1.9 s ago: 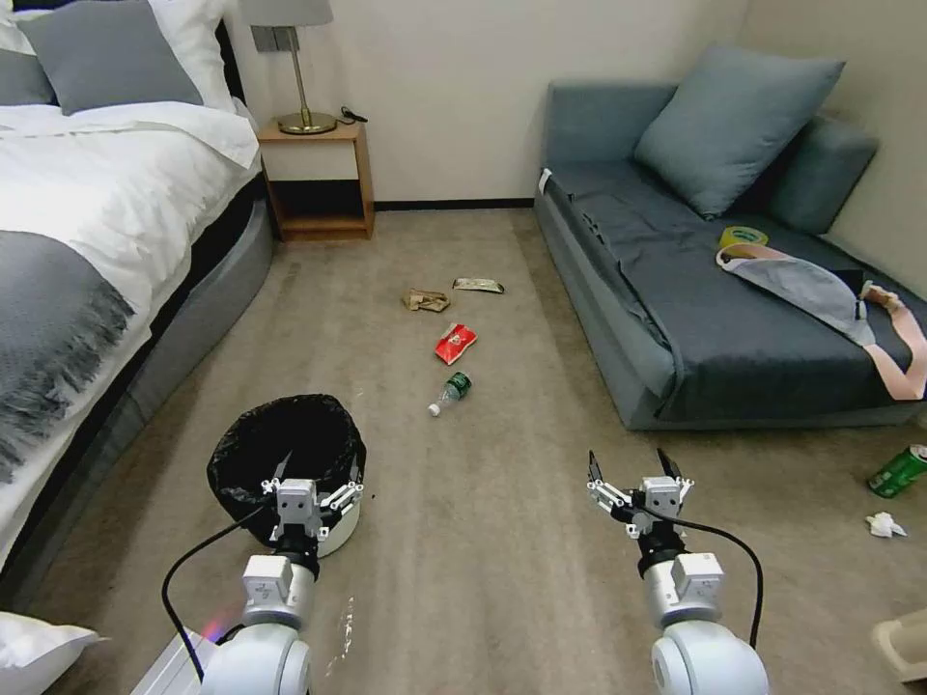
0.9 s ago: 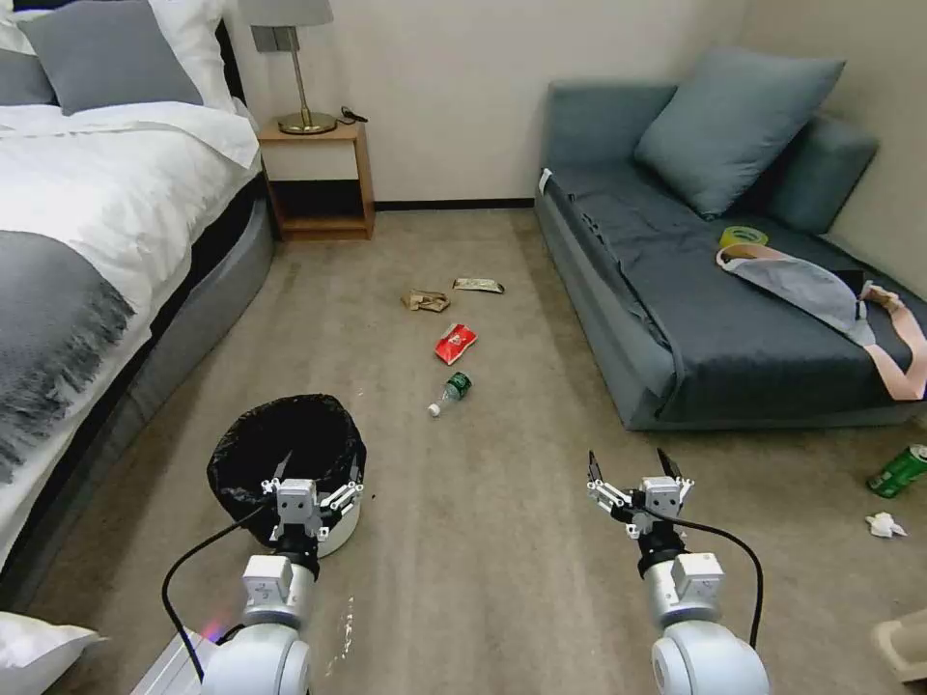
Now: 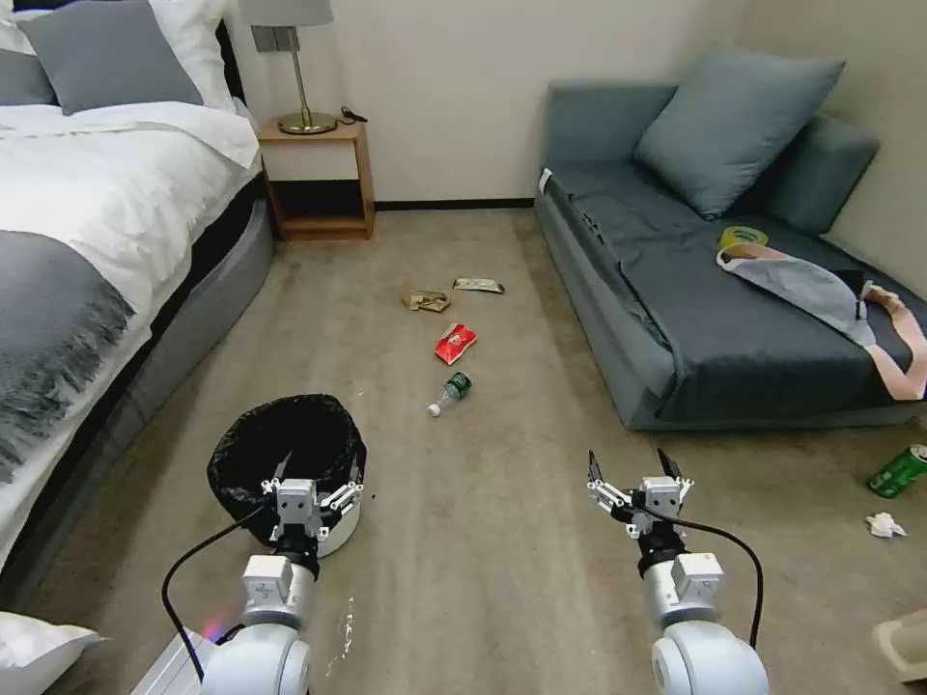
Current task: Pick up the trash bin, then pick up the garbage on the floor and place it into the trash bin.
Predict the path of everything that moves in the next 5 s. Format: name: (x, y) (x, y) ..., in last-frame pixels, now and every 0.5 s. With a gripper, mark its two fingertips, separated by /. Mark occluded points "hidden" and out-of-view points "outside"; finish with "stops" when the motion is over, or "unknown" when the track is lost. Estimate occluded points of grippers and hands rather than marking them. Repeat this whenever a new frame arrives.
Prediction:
trash bin with black liner: (287, 475) (287, 475) (285, 473) (283, 472) (281, 470) (279, 469) (277, 468) (275, 466) (273, 465) (271, 463) (265, 467)
robot's left gripper: (292, 459)/(357, 461) (291, 460)/(357, 462) (254, 474)/(327, 468) (202, 481)/(277, 466) (150, 488)/(222, 460) (168, 480)/(231, 450) (191, 491)/(246, 459) (210, 500)/(258, 467) (230, 493)/(242, 484) (227, 491)/(228, 490) (192, 475)/(193, 475)
robot's right gripper: (659, 455)/(592, 457) (659, 452)/(592, 454) (670, 422)/(594, 418) (678, 422)/(602, 419) (675, 422)/(600, 419) (678, 418)/(604, 415) (676, 415)/(603, 411) (674, 414)/(602, 411) (677, 412)/(604, 409) (671, 404)/(599, 399) (681, 377)/(609, 371)

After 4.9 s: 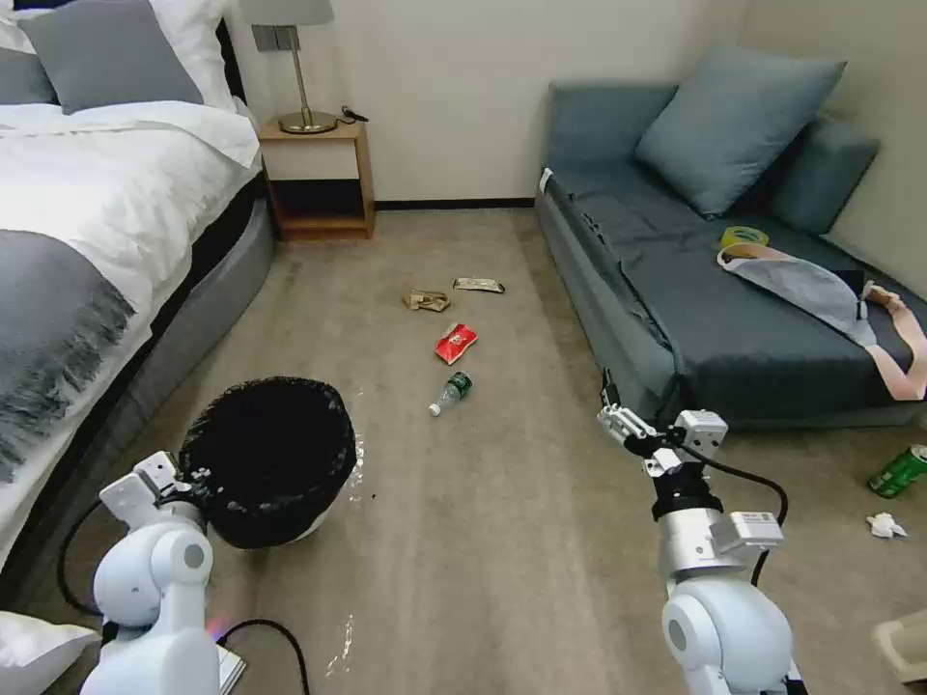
trash bin with black liner: (269, 462) (249, 485) (245, 486) (245, 485) (242, 485) (240, 485) (237, 485) (236, 486) (234, 490) (231, 494) (229, 498)
clear plastic bottle with green label: (450, 392) (450, 392) (453, 400) (452, 427) (452, 456) (452, 490) (452, 529) (451, 556) (450, 562) stops
red snack wrapper: (455, 343) (455, 343) (458, 347) (458, 369) (458, 391) (458, 417) (457, 446) (456, 466) (456, 470) stops
robot's left gripper: (203, 473)/(204, 472) (173, 489)/(175, 488) (169, 492)/(170, 491) (169, 493)/(170, 493) (166, 493)/(167, 493) (164, 493)/(165, 492) (161, 494)/(162, 493) (160, 496)/(161, 495) (160, 496)/(161, 496) (150, 508)/(151, 508) (151, 507)/(152, 507)
robot's right gripper: (677, 384)/(605, 378) (684, 368)/(613, 363) (674, 371)/(603, 368) (673, 371)/(602, 369) (674, 370)/(602, 368) (668, 371)/(597, 370) (665, 372)/(594, 371) (659, 372)/(589, 372) (637, 366)/(567, 370) (517, 370)/(458, 388) (485, 416)/(441, 452)

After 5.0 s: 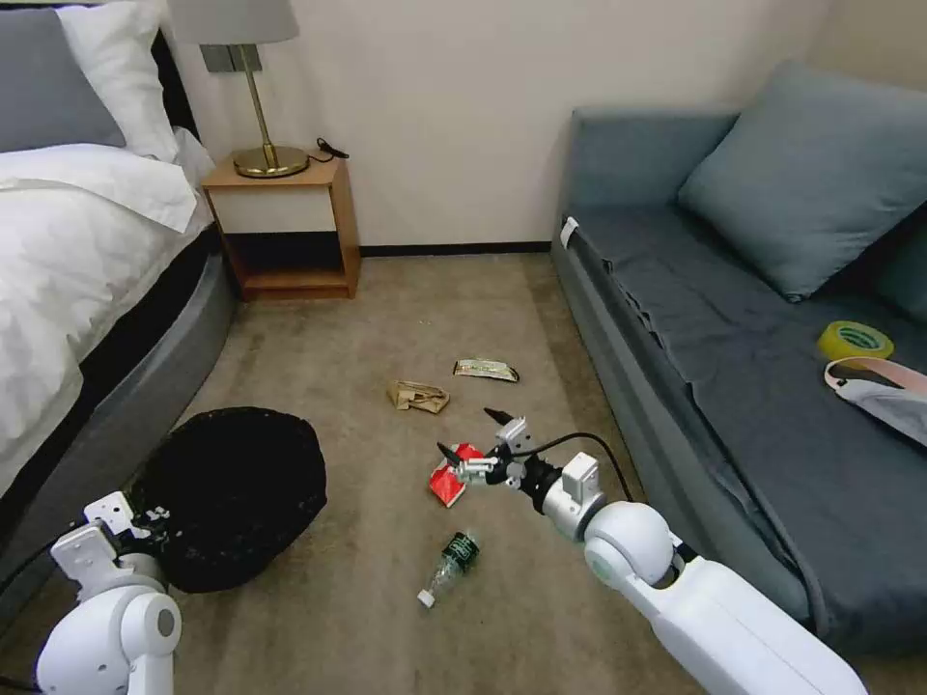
trash bin with black liner: (229, 498) (228, 502) (227, 506) (228, 508) (233, 508) (237, 508) (237, 508) (237, 508) (237, 508) (244, 511) (251, 510)
clear plastic bottle with green label: (450, 566) (450, 566) (450, 566) (450, 566) (450, 566) (450, 566) (449, 568) (447, 570) (442, 563) (470, 510) (418, 436)
robot's left gripper: (151, 507)/(152, 507) (146, 512)/(147, 511) (144, 516)/(145, 515) (151, 517)/(152, 517) (152, 519)/(153, 518) (158, 517)/(159, 517) (157, 518)/(158, 517) (158, 517)/(159, 517) (160, 516)/(161, 516) (164, 517)/(165, 516) (174, 517)/(175, 516)
robot's right gripper: (485, 416)/(441, 452) (453, 454)/(441, 513) (451, 513)/(467, 569) (442, 535)/(462, 587) (431, 537)/(452, 587) (437, 536)/(458, 585) (440, 543)/(461, 591) (444, 557)/(453, 580) (441, 552)/(445, 563) (453, 519)/(455, 531) (420, 427)/(417, 441)

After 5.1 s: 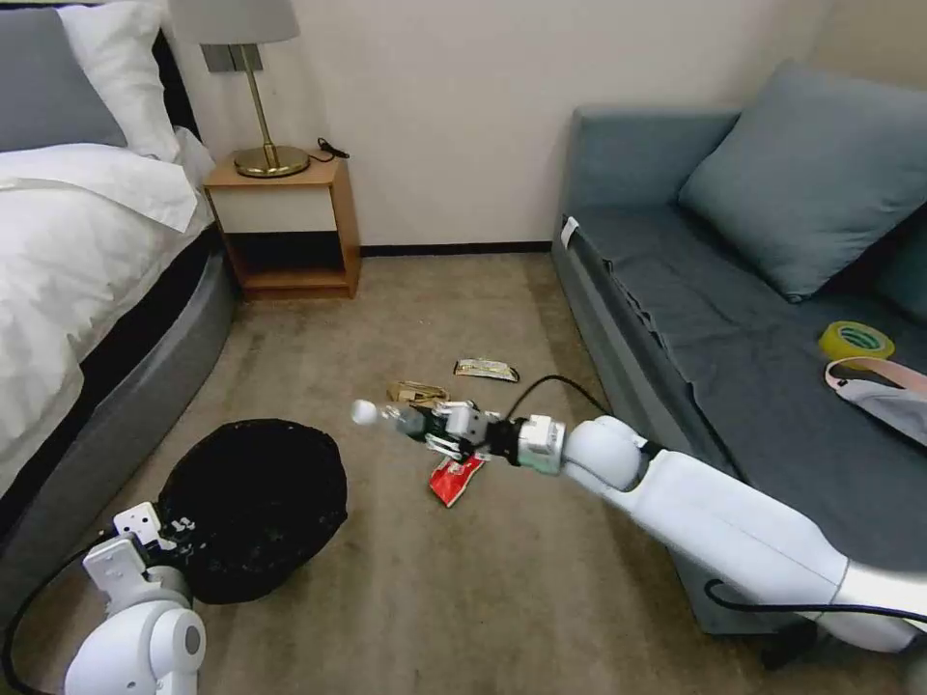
clear plastic bottle with green label: (404, 420) (338, 408) (269, 439) (274, 463) (278, 460) (275, 485) (273, 511) (271, 525) (270, 524) stops
robot's right gripper: (405, 415)/(401, 429) (339, 407)/(332, 419) (282, 439)/(275, 452) (286, 463)/(279, 477) (297, 451)/(279, 485) (306, 411)/(270, 470) (479, 286)/(423, 323) (650, 293)/(575, 300) (644, 367)/(570, 361) (607, 374)/(534, 377) (600, 370)/(528, 374)

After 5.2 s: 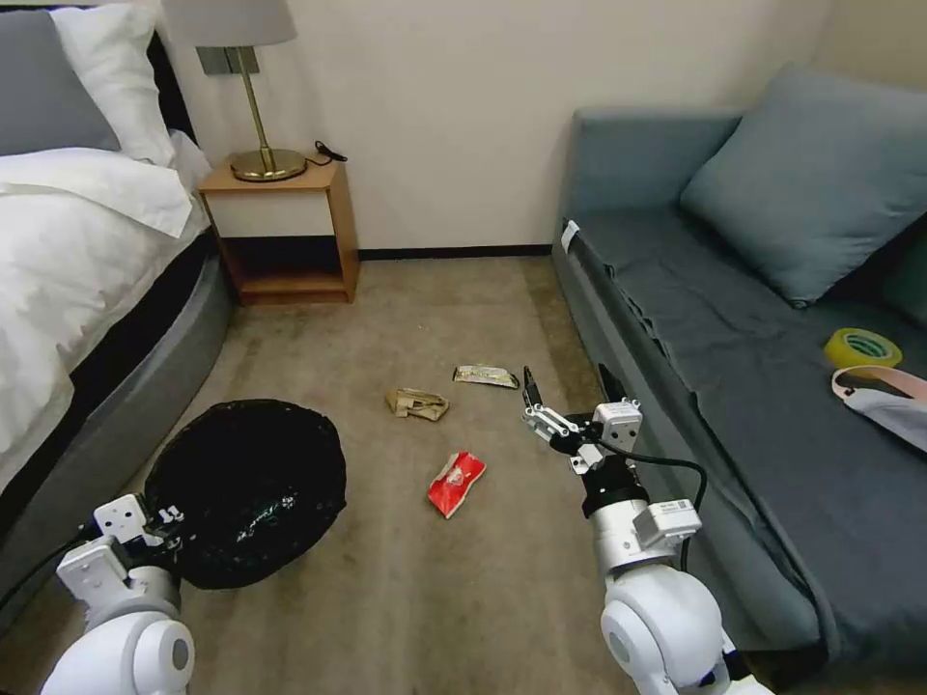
trash bin with black liner: (245, 492) (234, 489) (223, 486) (221, 486) (234, 488) (232, 490) stops
clear plastic bottle with green label: (265, 517) (256, 513) (247, 509) (246, 509) (257, 513) (255, 515) (244, 516) (244, 517) (249, 517) stops
red snack wrapper: (456, 484) (456, 510) (455, 534) (456, 559) (455, 569) stops
robot's left gripper: (163, 501)/(164, 501) (149, 499)/(150, 499) (135, 498)/(136, 498) (135, 499)/(136, 499) (150, 500)/(151, 499) (150, 501)/(152, 501) (129, 504)/(130, 503) (135, 501)/(136, 500) stops
robot's right gripper: (600, 370)/(528, 374) (599, 369)/(527, 375) (588, 373)/(517, 380) (576, 373)/(507, 380) (497, 377)/(449, 423) (440, 441)/(432, 504) (433, 502)/(449, 559) (430, 526)/(455, 575) (425, 535)/(451, 583) (429, 536)/(453, 581) (438, 541)/(451, 567)

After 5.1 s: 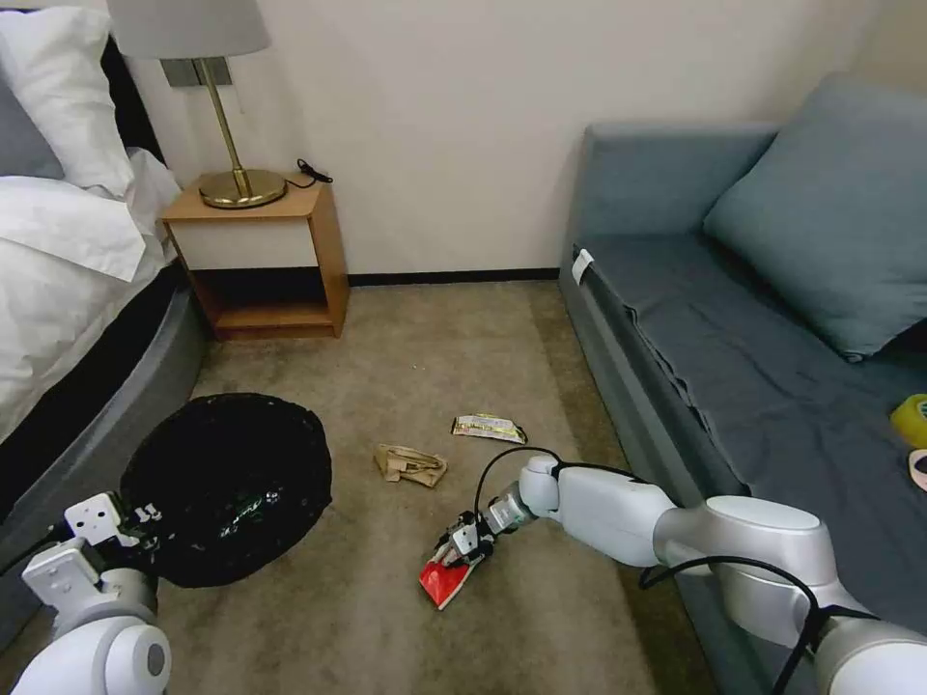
trash bin with black liner: (226, 489) (227, 491) (230, 493) (234, 495) (238, 503) stops
clear plastic bottle with green label: (251, 513) (251, 514) (252, 516) (255, 520) (258, 528) stops
red snack wrapper: (452, 568) (450, 560) (447, 550) (450, 524) (430, 460) (351, 421) (256, 446) (256, 461) (265, 487) (274, 503) (275, 502)
robot's left gripper: (141, 499)/(142, 498) (143, 501)/(144, 500) (146, 501)/(147, 501) (152, 506)/(153, 505) (157, 513)/(158, 512) stops
robot's right gripper: (439, 545)/(450, 565) (444, 552)/(444, 552) (442, 549)/(442, 549) (451, 525)/(451, 526) (432, 439)/(432, 439) (358, 393)/(358, 393) (269, 441)/(268, 441) (264, 468)/(264, 468) (273, 451)/(265, 469) (336, 343)/(301, 390) (572, 281)/(506, 299)

